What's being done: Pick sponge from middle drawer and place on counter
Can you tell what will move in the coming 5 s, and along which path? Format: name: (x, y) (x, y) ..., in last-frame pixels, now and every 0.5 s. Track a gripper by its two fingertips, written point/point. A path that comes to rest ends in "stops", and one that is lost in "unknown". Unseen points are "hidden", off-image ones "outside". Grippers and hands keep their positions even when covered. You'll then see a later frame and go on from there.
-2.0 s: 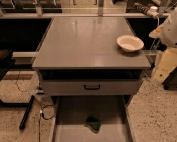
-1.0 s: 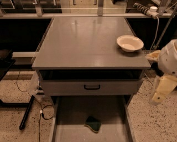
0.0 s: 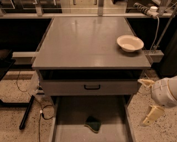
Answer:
robot gripper with yellow fingers: (138, 80)/(142, 125) (136, 81)/(140, 126) (130, 86)/(131, 128) (125, 92)/(122, 130) (122, 99)/(117, 133) (121, 101)/(116, 135) (117, 107)/(111, 140) (111, 112)/(105, 141) (108, 115)/(102, 141) (105, 116)/(99, 141) (103, 115)/(95, 141)

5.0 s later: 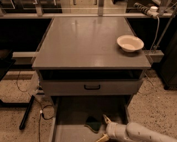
green and yellow sponge: (93, 124) (93, 124) (93, 124) (93, 124) (93, 124) (95, 121) (97, 118) (100, 109) (101, 102) (101, 99) (99, 91)
robot gripper with yellow fingers: (103, 115)/(95, 141) (101, 116)/(94, 139) (98, 119)/(93, 133) (97, 120)/(93, 132) (97, 120)/(93, 132) (100, 117)/(96, 129) (102, 114)/(98, 126) (105, 104)/(102, 118) (106, 97)/(104, 112) (106, 94)/(105, 109) (104, 85)/(104, 101)

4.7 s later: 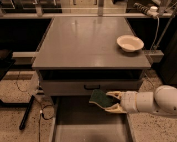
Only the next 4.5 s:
green and yellow sponge: (101, 99) (98, 87) (95, 74) (92, 59) (90, 49) (91, 44) (93, 44) (94, 44) (93, 45) (93, 48)
robot gripper with yellow fingers: (106, 94)/(105, 109) (103, 80)/(103, 97) (100, 67)/(101, 85) (97, 51)/(98, 69) (95, 43)/(94, 58) (96, 41)/(93, 53) (98, 41)/(94, 52) (100, 41)/(94, 52) (103, 39)/(94, 55) (108, 35)/(93, 60)

